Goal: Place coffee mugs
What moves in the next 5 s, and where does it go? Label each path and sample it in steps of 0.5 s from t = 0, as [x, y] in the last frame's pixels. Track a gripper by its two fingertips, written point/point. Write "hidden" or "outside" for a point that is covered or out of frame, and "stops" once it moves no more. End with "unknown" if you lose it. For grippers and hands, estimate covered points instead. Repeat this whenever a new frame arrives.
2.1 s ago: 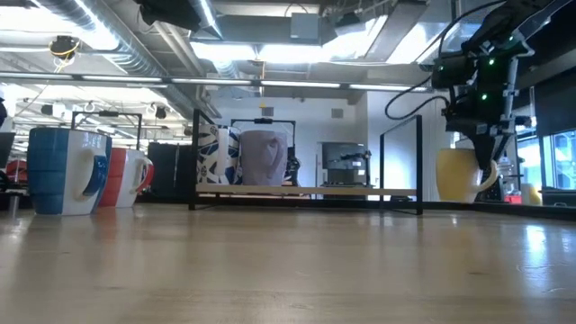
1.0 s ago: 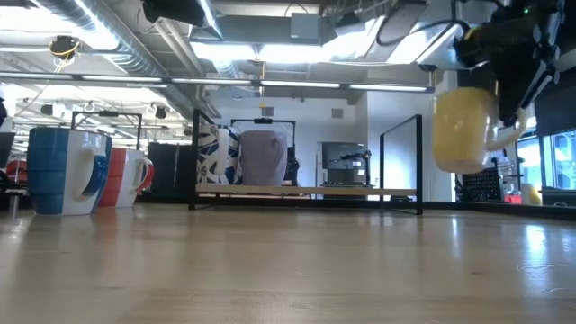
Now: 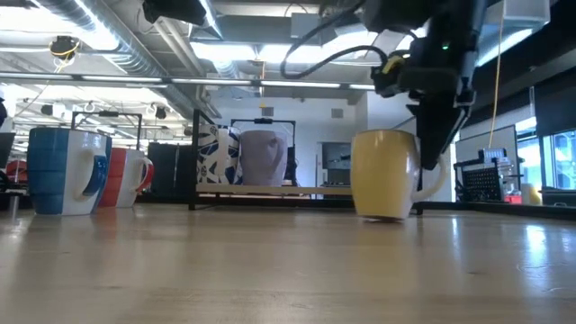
yellow mug: [392, 175] [384, 176] [381, 179] [381, 179] [379, 179] [374, 179] [344, 144] [313, 110] [311, 110] [312, 132] [314, 150]
robot's left gripper: [204, 21]/[205, 14] [204, 20]/[205, 14] [204, 20]/[205, 14] [204, 21]/[205, 14] [203, 21]/[205, 13] [203, 21]/[205, 13] [197, 17]/[198, 9] outside stops
robot's right gripper: [426, 156]/[427, 156] [418, 159]/[421, 159] [419, 76]/[419, 89] [442, 125]/[439, 134] [413, 152]/[415, 157] [410, 172]/[410, 173] [385, 127]/[386, 128] [333, 88]/[336, 89] [319, 97]/[323, 97] [321, 119]/[324, 119] [321, 139]/[324, 139]

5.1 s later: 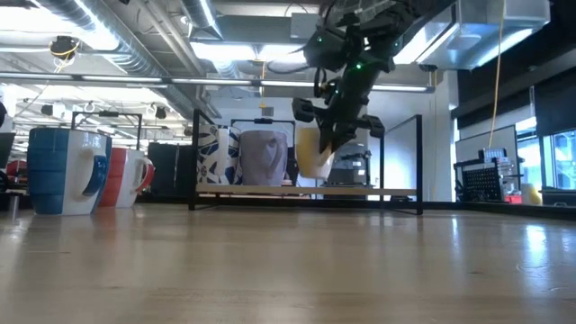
yellow mug: [315, 153] [311, 156] [307, 160] [304, 164] stops
robot's right gripper: [321, 142]/[324, 143] [318, 150]/[321, 151] [314, 152]/[317, 152] [312, 155]/[315, 155] [309, 154]/[318, 156] [308, 136]/[324, 140] [296, 55]/[308, 74] outside outside outside outside

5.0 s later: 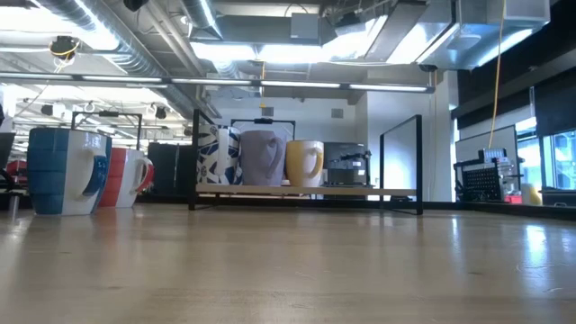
orange and white mug: hidden hidden hidden [486, 167] [459, 173] [439, 176] [436, 176] [436, 176] [436, 176] [426, 176] [419, 176]
robot's right gripper: outside outside outside [491, 120]/[490, 120] [451, 131]/[451, 132] [435, 139]/[434, 140] [430, 107]/[426, 116] [489, 6]/[486, 32] [519, 78]/[523, 101] [458, 130]/[472, 141] [450, 151]/[455, 153]

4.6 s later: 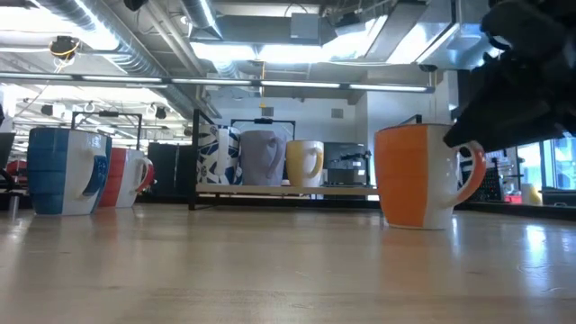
orange and white mug: [424, 176] [418, 176] [395, 140] [345, 116] [324, 131] [316, 146] [311, 155] stops
robot's left gripper: outside outside outside outside outside outside outside outside outside outside [128, 42]/[113, 25]
robot's right gripper: [448, 129]/[463, 139] [451, 151]/[454, 152] [426, 110]/[429, 113] [368, 84]/[372, 86] [338, 107]/[341, 108] [330, 126]/[333, 127] [323, 138]/[326, 139] [320, 139]/[323, 140] [317, 138]/[328, 141] [335, 87]/[347, 96] [357, 19]/[365, 43]

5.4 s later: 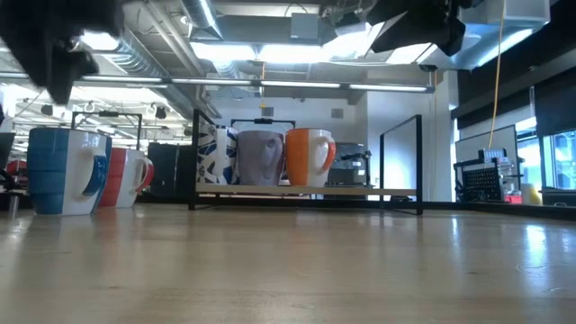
blue and white mug: [68, 171] [68, 171] [84, 172] [167, 168] [250, 164] [288, 165] [295, 169] [298, 171] [298, 171] [295, 171] [296, 126]
robot's left gripper: [62, 104]/[44, 89] [66, 147]/[44, 143] [68, 150]/[66, 150] [159, 99]/[158, 98] [262, 120]/[261, 119] [288, 147]/[287, 147] [291, 129]/[287, 124] [252, 21]/[241, 6] [191, 45]/[181, 32] [187, 57]/[177, 46] [186, 34]/[177, 21]
robot's right gripper: [369, 7]/[375, 33] [368, 10]/[374, 34] [374, 3]/[379, 33] outside/[413, 27] [449, 44]/[449, 74] [488, 93]/[487, 122] [470, 86]/[473, 114] [377, 72]/[389, 92] [322, 120]/[339, 134] [320, 155]/[327, 159] [324, 121]/[327, 124]

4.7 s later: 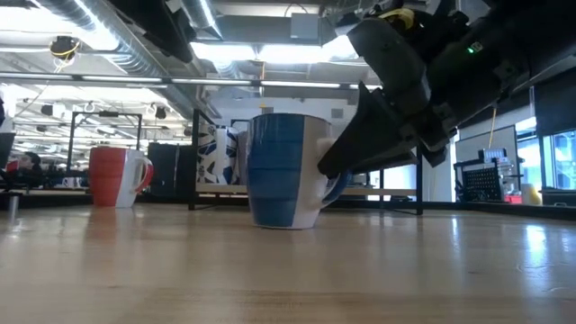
blue and white mug: [293, 171] [297, 96] [327, 75] [347, 77] [350, 109] [351, 130] [351, 143] [346, 138] [330, 113] [307, 82] [288, 78]
robot's left gripper: [190, 59]/[181, 48] [180, 9]/outside outside outside outside stops
robot's right gripper: [322, 157]/[325, 159] [326, 76]/[329, 80] [360, 17]/[362, 20] [356, 58]/[359, 60] [351, 93]/[354, 94] [350, 117]/[353, 118] [350, 130]/[353, 131] [350, 130]/[353, 130] [333, 73]/[336, 74] [334, 58]/[337, 59] [319, 41]/[321, 44]

